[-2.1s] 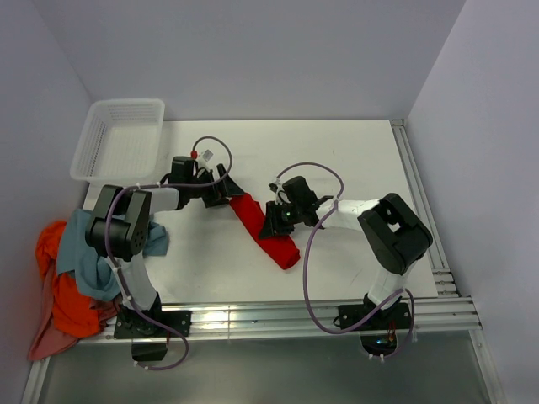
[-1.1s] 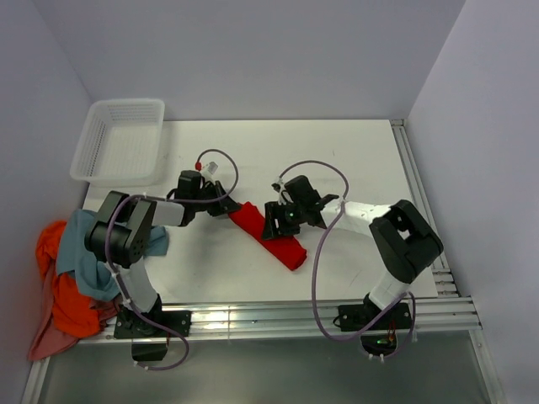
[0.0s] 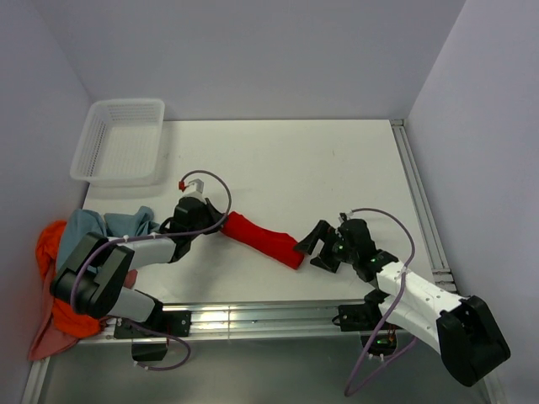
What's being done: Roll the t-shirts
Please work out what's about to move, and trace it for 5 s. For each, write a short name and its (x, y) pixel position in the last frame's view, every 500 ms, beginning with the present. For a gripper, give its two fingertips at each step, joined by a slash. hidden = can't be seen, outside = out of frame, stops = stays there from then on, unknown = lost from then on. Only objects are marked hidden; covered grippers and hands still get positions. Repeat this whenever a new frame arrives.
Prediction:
rolled red t-shirt: (262, 240) (262, 240) (262, 240) (257, 236) (223, 207) (189, 178) (168, 159) (180, 166) (243, 152) (260, 151) (232, 147)
white plastic basket: (120, 141) (120, 141) (120, 141) (120, 141) (120, 141) (120, 141) (123, 143) (133, 150) (192, 158) (222, 160) (226, 159)
robot's left gripper: (226, 217)/(226, 217) (224, 219)/(224, 219) (224, 219)/(224, 219) (227, 221)/(227, 221) (214, 193)/(214, 193) (161, 151)/(161, 151) (120, 151)/(120, 151) (144, 165)/(144, 165) (227, 164)/(227, 164) (255, 143)/(255, 143) (191, 130)/(191, 130)
robot's right gripper: (294, 248)/(309, 260) (287, 248)/(302, 260) (289, 248)/(300, 258) (295, 250)/(297, 252) (280, 218)/(282, 219) (234, 171)/(236, 171) (171, 152)/(173, 152) (178, 164)/(180, 164) (259, 146)/(261, 147) (281, 151)/(283, 151) (261, 146)/(263, 146)

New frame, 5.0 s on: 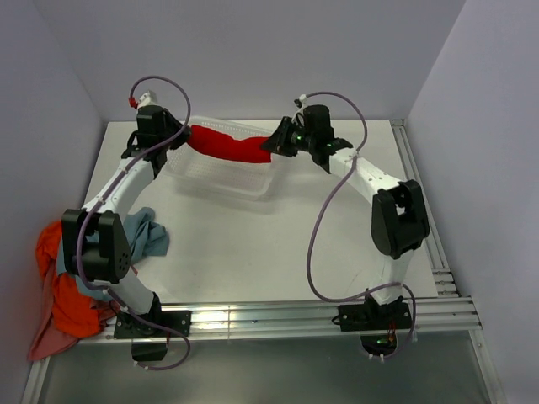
rolled red t-shirt: (229, 146) (222, 162) (216, 175) (215, 180) (215, 181) (215, 181) (215, 182) (214, 185) stops
robot's left gripper: (190, 130)/(190, 130) (183, 149)/(183, 149) (182, 160)/(182, 160) (179, 162)/(181, 161) (174, 160)/(184, 155) (183, 151)/(192, 146) (199, 156)/(205, 153) (204, 163)/(204, 163) (200, 164)/(204, 162) (188, 143)/(203, 136) (185, 177)/(202, 167)
robot's right gripper: (261, 147)/(262, 148) (249, 172)/(251, 172) (243, 183)/(246, 183) (245, 189)/(248, 189) (243, 185)/(251, 185) (246, 183)/(249, 183) (241, 174)/(241, 174) (241, 188)/(241, 188) (238, 185)/(243, 184) (250, 169)/(267, 168) (272, 191)/(285, 194)

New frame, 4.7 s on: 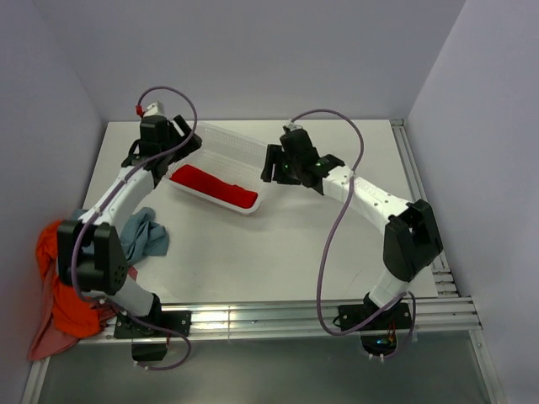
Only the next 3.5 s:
rolled red t-shirt: (214, 187) (214, 187) (214, 186) (210, 178) (192, 150) (189, 146) stops
white plastic basket: (225, 167) (225, 167) (224, 167) (214, 159) (192, 134) (189, 130) stops
robot's left gripper: (182, 150)/(200, 140) (187, 192)/(203, 182) (195, 207)/(203, 202) (203, 200)/(207, 197) (198, 172)/(201, 168) (200, 174)/(207, 165) (195, 185)/(209, 174) (178, 207)/(197, 195)
robot's right gripper: (262, 177)/(279, 178) (274, 193)/(286, 196) (274, 196)/(284, 199) (259, 180)/(269, 183) (233, 160)/(246, 166) (249, 157)/(263, 162) (268, 177)/(282, 179) (285, 199)/(300, 197)

